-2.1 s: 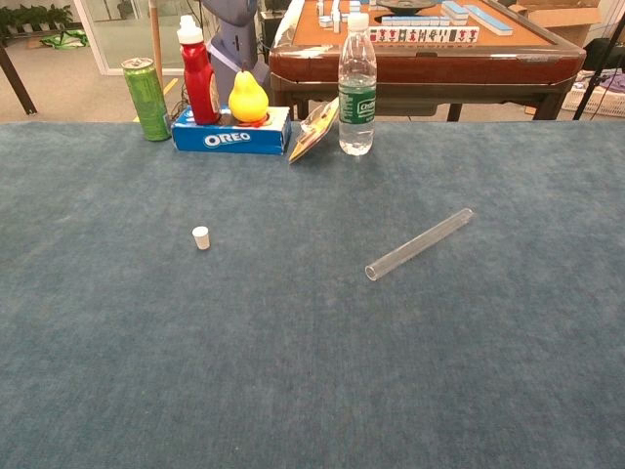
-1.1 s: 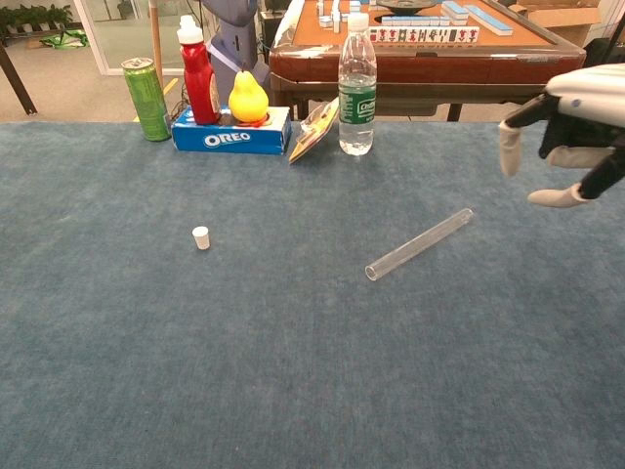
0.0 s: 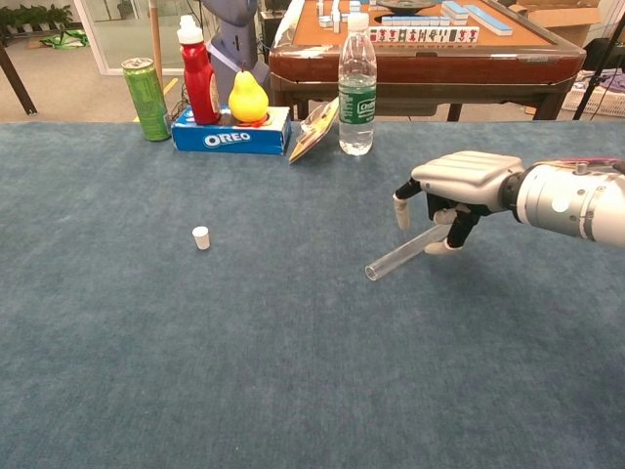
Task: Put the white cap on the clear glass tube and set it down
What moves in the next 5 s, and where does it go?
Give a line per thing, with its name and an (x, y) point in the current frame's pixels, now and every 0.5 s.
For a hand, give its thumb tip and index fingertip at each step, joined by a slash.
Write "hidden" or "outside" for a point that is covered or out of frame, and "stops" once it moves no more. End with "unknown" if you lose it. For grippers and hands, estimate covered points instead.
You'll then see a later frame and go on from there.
clear glass tube: (420, 244) (420, 244) (420, 245) (420, 241) (422, 204) (457, 144) (515, 122) (521, 134) (527, 145) (534, 150) (535, 154)
left robot hand: outside outside outside outside outside outside (100, 187)/(144, 137) (161, 206)/(192, 173) (185, 227)/(206, 205) (197, 237)/(211, 221) (199, 242)/(208, 228)
right robot hand: (427, 250)/(404, 227) (423, 254)/(404, 237) (421, 253)/(408, 242) (419, 249)/(408, 238) (421, 212)/(411, 199) (460, 152)/(449, 134) (519, 132)/(506, 111) (525, 142)/(512, 121) (531, 153)/(517, 133) (537, 158)/(524, 138) (537, 162)/(524, 141)

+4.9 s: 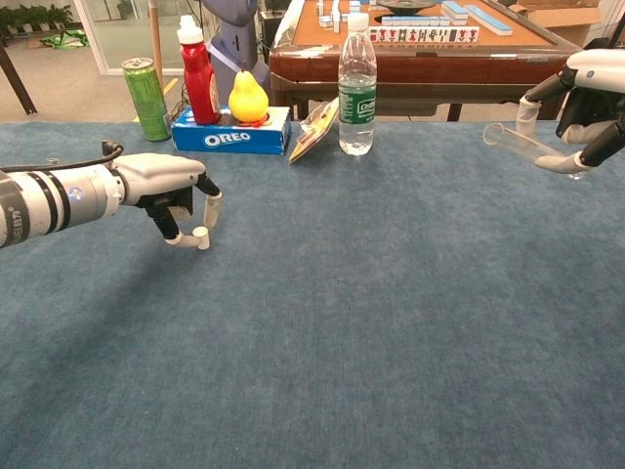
clear glass tube: (535, 153) (535, 156) (533, 156) (480, 147) (395, 128) (347, 124) (320, 120) (309, 116) (303, 111) (301, 114) (313, 117)
white cap: (201, 237) (201, 237) (199, 229) (189, 157) (181, 35) (223, 16) (254, 21) (268, 21) (269, 26) (269, 34) (266, 42)
left robot hand: (198, 241)/(208, 228) (200, 242)/(207, 231) (198, 232)/(205, 222) (186, 158)/(193, 148) (171, 34)/(179, 25) (214, 12)/(223, 2) (246, 19)/(254, 5) (263, 22)/(269, 6) (266, 30)/(275, 10) (267, 39)/(277, 18) (259, 48)/(276, 23)
right robot hand: (537, 161)/(524, 141) (536, 164)/(524, 143) (535, 164)/(523, 143) (482, 155)/(473, 135) (395, 137)/(393, 121) (345, 133)/(345, 117) (318, 130)/(318, 115) (306, 124)/(307, 110) (300, 120)/(301, 106) (295, 118)/(297, 104) (301, 118)/(301, 103)

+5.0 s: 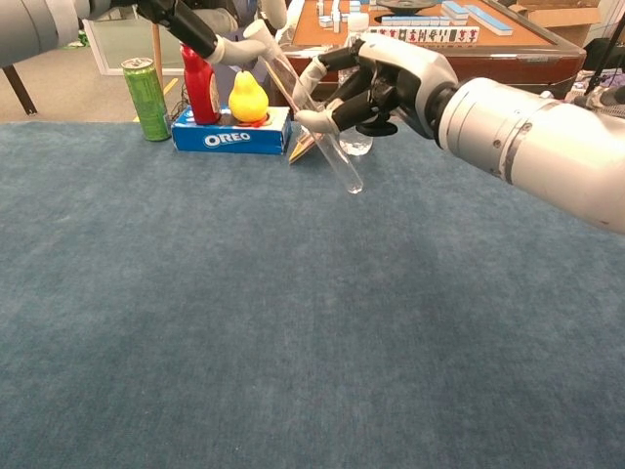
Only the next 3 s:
clear glass tube: (310, 115) (356, 152) (384, 214) (373, 239) (370, 259) (369, 265) (369, 265)
white cap: (262, 40) (307, 99) (318, 197) (301, 235) (296, 269) (295, 278) (295, 278)
left robot hand: (263, 47)/(278, 25) (214, 61)/(236, 0) (174, 84)/(199, 1) (168, 100)/(198, 11) (169, 111)/(200, 22) (90, 116)/(116, 27) outside
right robot hand: (297, 116)/(298, 102) (345, 155)/(342, 140) (369, 220)/(363, 207) (354, 245)/(346, 226) (351, 264)/(333, 223) (423, 188)/(405, 154) outside

